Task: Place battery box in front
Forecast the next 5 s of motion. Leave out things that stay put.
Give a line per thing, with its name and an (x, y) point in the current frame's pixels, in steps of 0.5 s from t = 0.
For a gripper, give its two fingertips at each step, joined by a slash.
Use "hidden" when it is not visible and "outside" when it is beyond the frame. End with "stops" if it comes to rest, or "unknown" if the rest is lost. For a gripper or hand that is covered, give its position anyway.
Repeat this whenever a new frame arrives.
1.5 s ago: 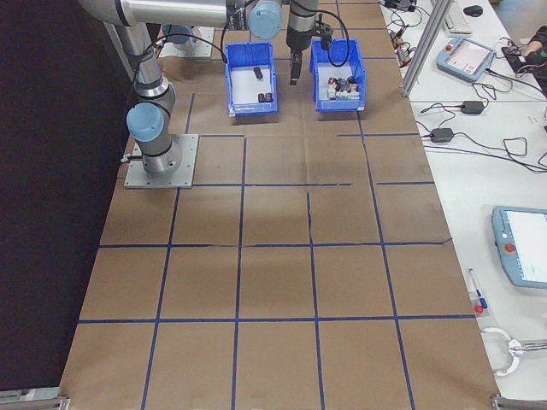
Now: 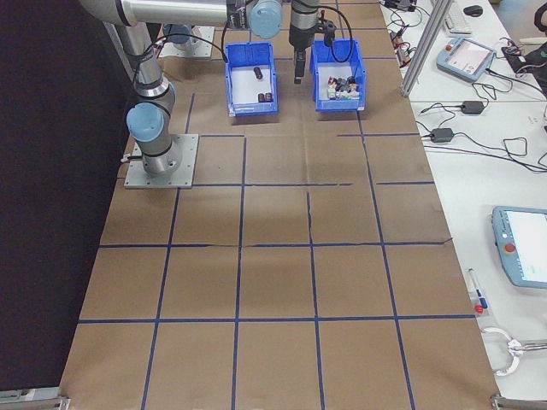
robot's left gripper: outside outside outside/(256, 1) (230, 13)/(249, 20) (224, 43)/(245, 43) (218, 62)/(239, 59) (216, 67)/(236, 65) (217, 72)/(233, 70) (225, 74)/(227, 73) (228, 74)/(228, 74) (228, 70)/(228, 70)
robot's right gripper: (297, 66)/(297, 83) (302, 66)/(305, 84) (309, 64)/(319, 80) (321, 49)/(338, 59) (312, 43)/(333, 47) (302, 47)/(323, 47) (301, 59)/(321, 59) (303, 65)/(322, 64) (313, 66)/(314, 66) (316, 65)/(316, 65) (328, 61)/(328, 61)

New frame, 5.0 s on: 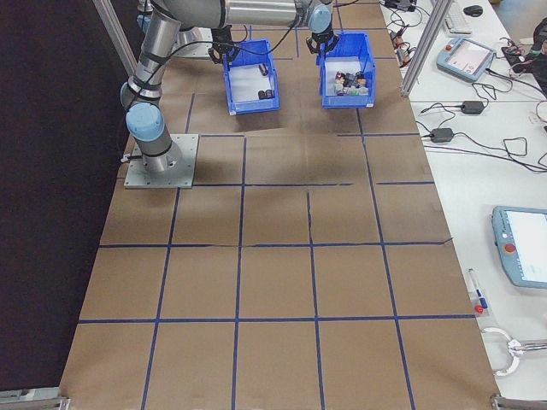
blue bin with black batteries: (250, 76) (259, 60) (268, 44) (287, 34) (329, 37) (336, 55) (341, 73) (339, 80) (337, 81) stops
blue bin with colourful push buttons: (345, 70) (355, 88) (365, 107) (361, 125) (321, 145) (315, 147) (311, 148) (294, 146) (286, 141) (278, 137) (270, 132)
robot's left gripper: (228, 69)/(228, 69) (234, 51)/(234, 51) (256, 27)/(256, 27) (287, 13)/(287, 13) (311, 25)/(311, 25) (317, 47)/(317, 47) (319, 67)/(320, 67) (317, 73)/(317, 73) (306, 73)/(322, 72) (303, 68)/(323, 67) (302, 34)/(323, 34)
robot's right gripper: (328, 61)/(328, 61) (347, 77)/(347, 77) (345, 102)/(345, 102) (317, 126)/(317, 126) (291, 131)/(291, 131) (286, 133)/(286, 133) (283, 134)/(283, 134) (268, 133)/(268, 133) (255, 131)/(255, 131) (248, 130)/(248, 130) (246, 119)/(246, 119)

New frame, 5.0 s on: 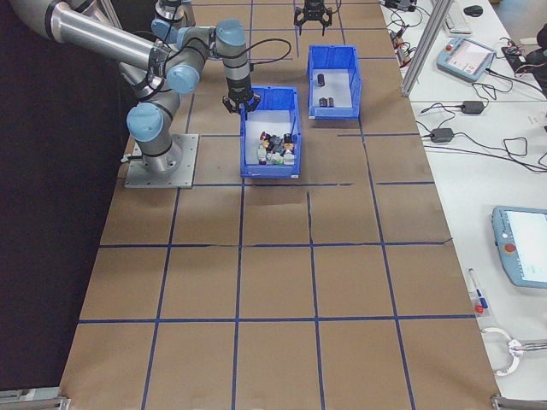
blue bin with colourful push buttons: (270, 132) (269, 120) (267, 108) (266, 97) stops
robot's left gripper: (302, 32)/(323, 33) outside outside outside outside outside outside stops
robot's right gripper: (245, 118)/(245, 118) (242, 107)/(242, 107) (243, 97)/(243, 97) (244, 88)/(244, 88) (244, 86)/(244, 86) (233, 83)/(252, 81) (234, 82)/(255, 79) (250, 74)/(271, 73) (267, 70)/(288, 74) (286, 75)/(303, 85) (298, 70)/(300, 87)

